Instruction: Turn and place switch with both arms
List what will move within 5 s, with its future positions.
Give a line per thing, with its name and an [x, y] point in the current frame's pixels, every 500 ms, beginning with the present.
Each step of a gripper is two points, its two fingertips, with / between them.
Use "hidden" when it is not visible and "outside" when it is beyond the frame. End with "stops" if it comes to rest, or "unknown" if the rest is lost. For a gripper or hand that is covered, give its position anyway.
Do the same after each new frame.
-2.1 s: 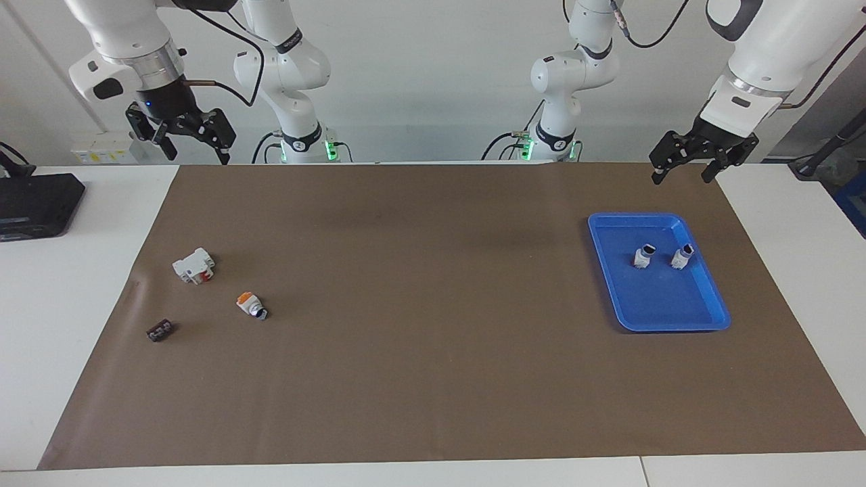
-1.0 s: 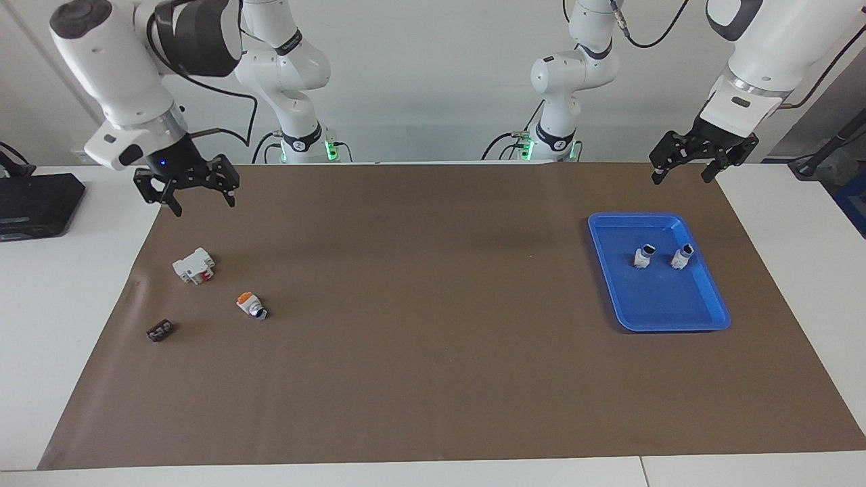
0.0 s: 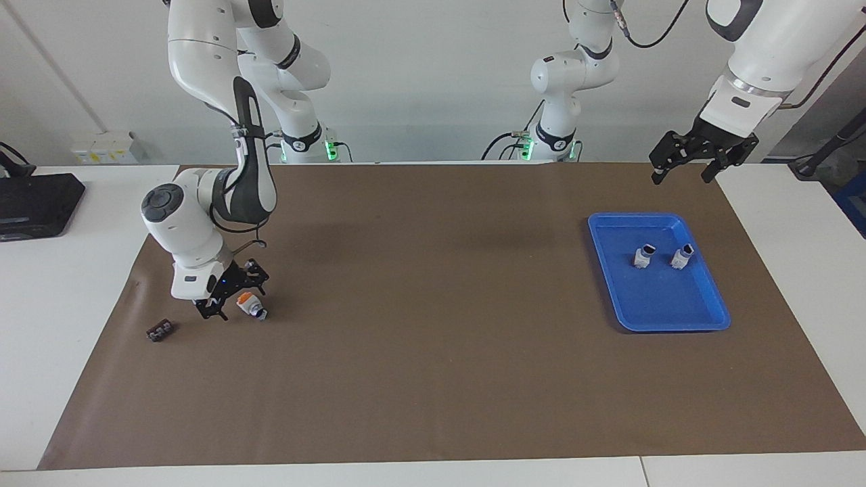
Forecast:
white and orange switch with black knob: [252, 306] [252, 306] [252, 306] [254, 305] [332, 275] [410, 245] [482, 223] [510, 209] [517, 203] stops
robot's left gripper: [658, 181]/[704, 179] [658, 181]/[704, 179] [658, 181]/[704, 179] [658, 181]/[704, 179] [658, 181]/[704, 179] [675, 182]/[714, 180] [633, 178]/[666, 180] [583, 174]/[602, 174] [550, 197]/[562, 194] [540, 206]/[552, 205] [533, 202]/[543, 203]
robot's right gripper: [227, 318]/[261, 295] [231, 316]/[261, 294] [236, 314]/[260, 297] [244, 311]/[258, 301] [286, 302]/[294, 287] [406, 261]/[410, 246] [485, 238]/[488, 224] [502, 227]/[505, 213] [512, 219]/[515, 206] stops

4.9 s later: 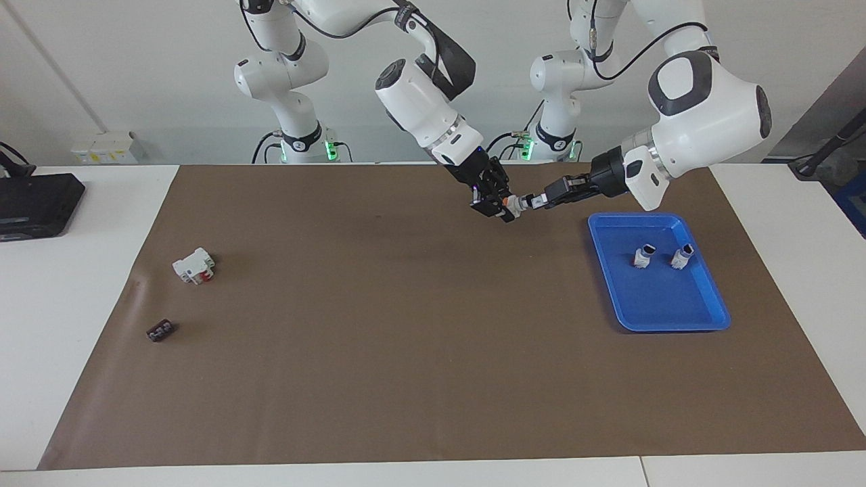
robot's left gripper: [535, 205]/[545, 205] [533, 200]/[541, 200] [531, 201]/[537, 201] [530, 200]/[533, 200] [530, 200]/[532, 200] [528, 203]/[530, 202] [528, 207]/[529, 204] [528, 213]/[528, 209] stops

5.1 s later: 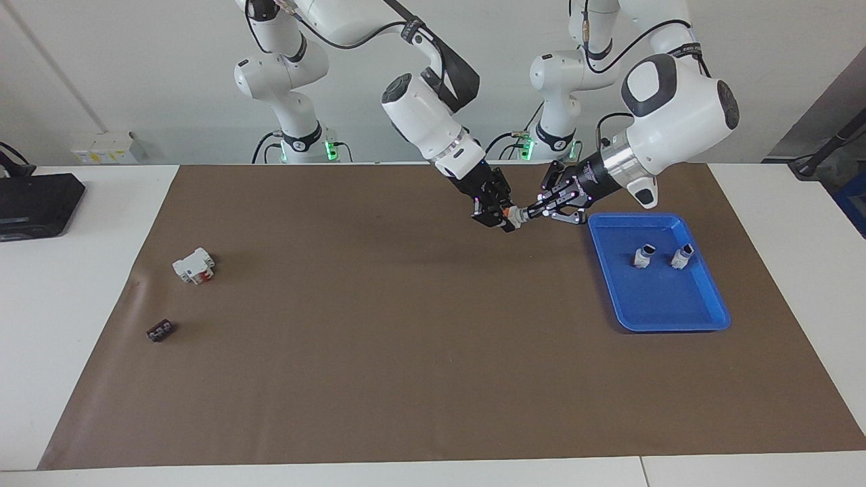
white and orange switch with black knob: [520, 215] [523, 219] [541, 238] [606, 249] [662, 267] [675, 270] [673, 274] stops
robot's left gripper: [534, 216]/[532, 211] [541, 222]/[539, 217] [557, 234]/[555, 230] [621, 244]/[619, 240] [676, 261]/[674, 257] [692, 266]/[692, 263] [682, 269]/[682, 266] [677, 268]/[678, 264] [694, 262]/[698, 248] [662, 233]/[675, 221] [645, 199]/[667, 194]
robot's right gripper: [512, 230]/[516, 218] [512, 231]/[517, 214] [496, 236]/[508, 207] [390, 284]/[420, 252] [268, 310]/[314, 283] [209, 259]/[265, 249] [142, 175]/[199, 175] [151, 161]/[202, 166] [144, 160]/[193, 165] [156, 155]/[206, 159] [156, 157]/[206, 161]

